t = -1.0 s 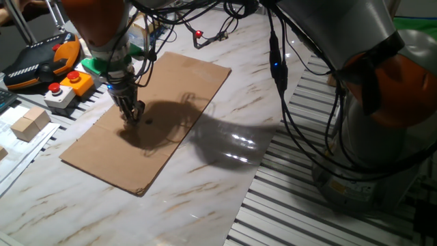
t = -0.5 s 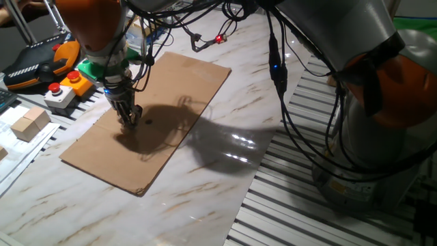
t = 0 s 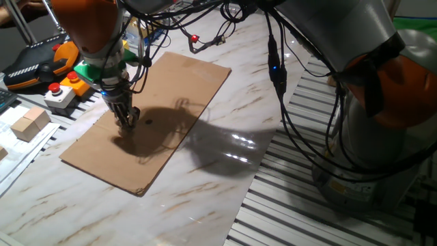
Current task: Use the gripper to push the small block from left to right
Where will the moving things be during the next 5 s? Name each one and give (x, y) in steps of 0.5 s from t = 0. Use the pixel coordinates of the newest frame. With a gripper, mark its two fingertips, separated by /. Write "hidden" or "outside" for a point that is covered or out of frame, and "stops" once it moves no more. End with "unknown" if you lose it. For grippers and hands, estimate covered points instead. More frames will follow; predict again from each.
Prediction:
small wooden block: (120, 135) (119, 137) (117, 139) (115, 141) (113, 143) (111, 145) (109, 147) (107, 149) (105, 151) stops
small wooden block: (126, 131) (124, 132) (122, 134) (120, 136) (118, 138) (116, 140) (114, 142) (112, 144) (110, 146) stops
gripper: (126, 122)/(130, 125) (124, 124)/(128, 127) (122, 127)/(126, 130) (120, 129)/(125, 132) (117, 131)/(121, 134) (114, 134)/(119, 136) (112, 135)/(117, 138) (110, 137)/(115, 139) (109, 140)/(114, 142) stops

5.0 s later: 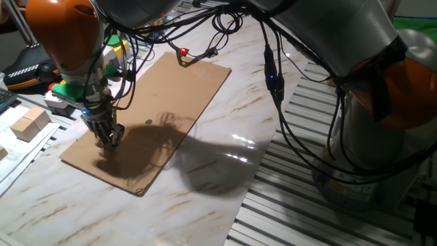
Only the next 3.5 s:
gripper: (107, 142)/(112, 144) (109, 138)/(114, 141) (107, 134)/(119, 139) (107, 117)/(123, 122) (117, 103)/(126, 105) (130, 98)/(130, 98) (137, 93)/(137, 93) (137, 93)/(137, 93)

